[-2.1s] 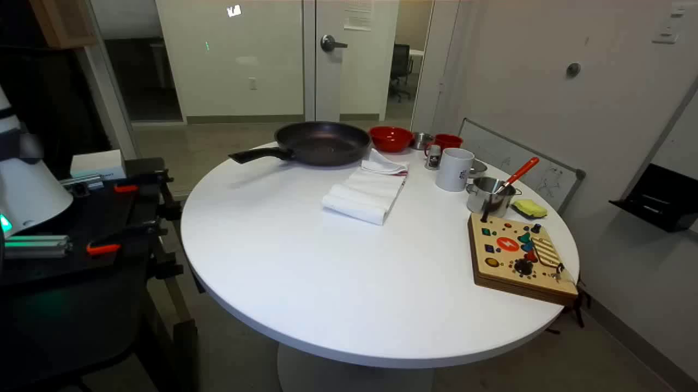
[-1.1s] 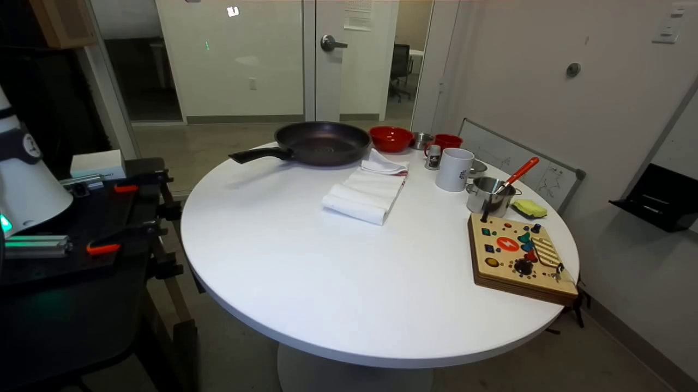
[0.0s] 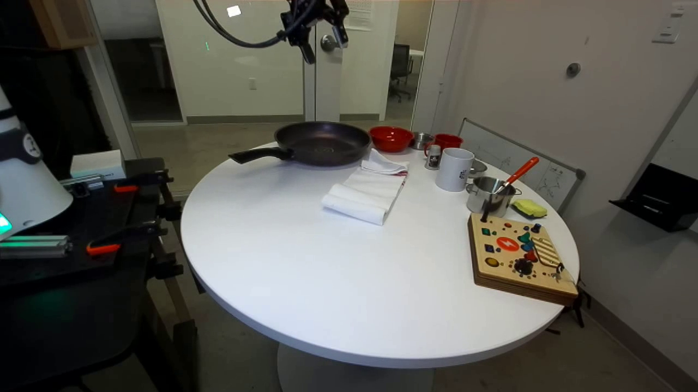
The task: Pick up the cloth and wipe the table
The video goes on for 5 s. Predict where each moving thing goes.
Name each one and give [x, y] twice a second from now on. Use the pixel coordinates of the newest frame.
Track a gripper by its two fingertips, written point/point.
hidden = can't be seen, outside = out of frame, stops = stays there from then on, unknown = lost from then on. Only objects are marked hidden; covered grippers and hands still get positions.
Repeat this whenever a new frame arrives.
gripper: [344, 46]/[315, 62] [370, 87]/[342, 90] [381, 111]/[356, 108] [384, 121]/[360, 116] [381, 125]/[357, 120] [377, 148]/[355, 144] [374, 188]/[356, 179] [383, 200]/[368, 188] [369, 196]/[358, 180] [371, 191]/[356, 175] [371, 188]/[352, 175]

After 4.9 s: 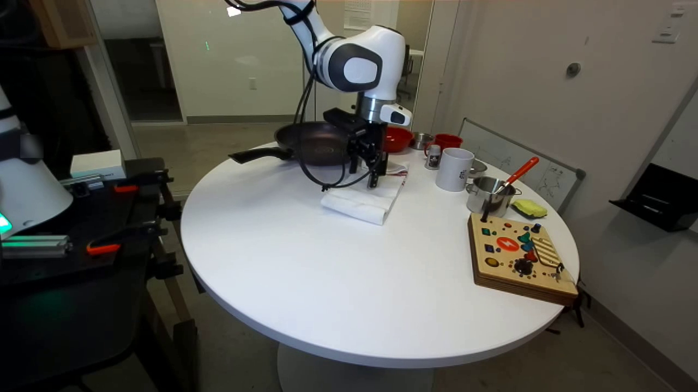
white cloth with red stripes: [368, 188] [368, 188] [368, 188] [367, 189] [366, 189] [371, 196] [375, 203] [380, 210] [385, 218] [394, 226] [403, 236]
gripper: [371, 188]/[353, 174] [372, 191]/[353, 179] [373, 195]/[353, 183] [369, 195]/[359, 189] [368, 194]/[365, 192] [377, 188]/[373, 186] [366, 207]/[363, 205] [379, 223]/[378, 222] [379, 226]/[379, 225] [389, 231]/[389, 230] [405, 235]/[404, 234]

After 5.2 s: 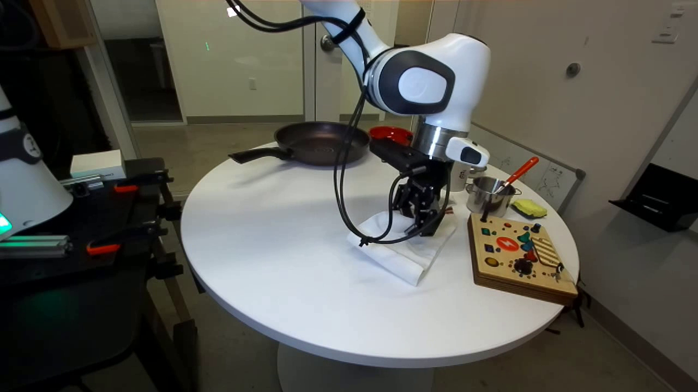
white cloth with red stripes: [406, 241] [402, 219] [398, 198] [393, 177] [384, 170] [375, 162] [354, 156] [316, 153] [277, 176] [260, 192] [256, 203]
gripper: [408, 240]/[407, 239] [413, 246]/[413, 245] [416, 192]/[415, 192] [393, 157]/[392, 157] [374, 133]/[373, 132] [369, 135]/[368, 134] [364, 142]/[363, 141] [310, 128]/[308, 127] [273, 153]/[271, 152] [257, 171]/[255, 171] [248, 187]/[246, 187]

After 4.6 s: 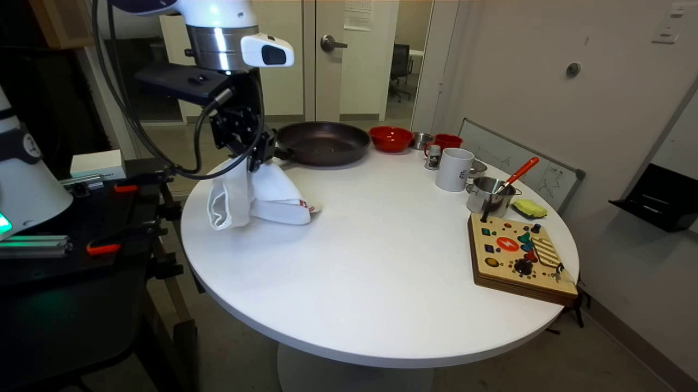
white cloth with red stripes: [256, 195] [256, 205] [256, 216] [255, 225] [253, 215] [251, 205] [249, 196] [246, 195] [249, 199] [267, 216] [287, 233]
gripper: [254, 174]/[252, 173] [247, 191]/[246, 190] [244, 205]/[242, 204] [254, 218]/[253, 217] [253, 230]/[252, 230] [251, 216]/[250, 215] [242, 186]/[240, 186] [235, 173]/[234, 172] [245, 202]/[244, 202] [263, 223]/[262, 222] [298, 239]/[297, 238]

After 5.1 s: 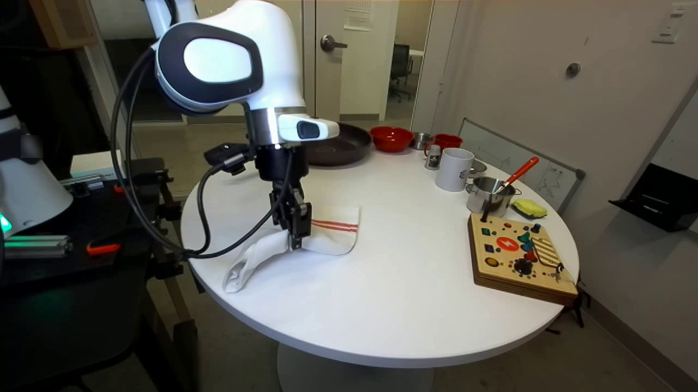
white cloth with red stripes: [293, 237] [292, 240] [304, 224] [286, 198] [283, 187] [296, 198] [314, 228] [332, 253] [358, 253] [358, 230] [350, 218]
gripper: [298, 251]/[297, 250] [291, 270]/[290, 269] [300, 230]/[299, 229] [272, 197]/[271, 196] [268, 177]/[267, 176] [297, 195]/[296, 195] [313, 243]/[312, 242] [342, 290]/[341, 289] [366, 289]/[365, 288] [357, 242]/[356, 241] [341, 221]/[340, 220]

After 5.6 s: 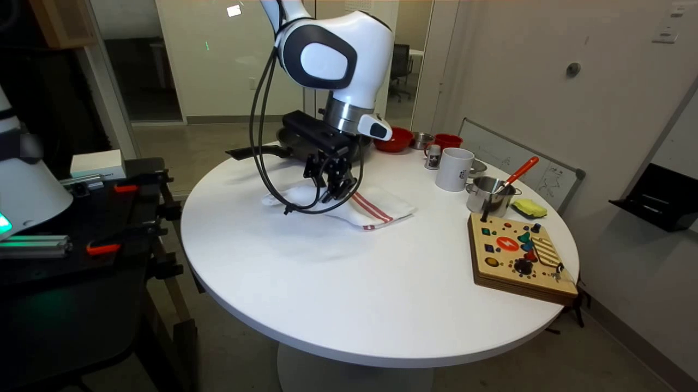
white cloth with red stripes: [340, 205] [323, 182] [321, 178] [333, 189] [342, 212] [345, 218] [349, 211] [362, 195] [366, 189] [367, 186] [368, 182]
gripper: [323, 206]/[322, 205] [311, 179]/[310, 179] [308, 175]/[307, 174] [336, 187]/[335, 186] [350, 226]/[349, 225] [353, 231]/[352, 230] [355, 229]/[355, 229] [364, 218]/[363, 218] [380, 203]/[379, 202] [370, 193]/[369, 193] [373, 194]/[372, 193]

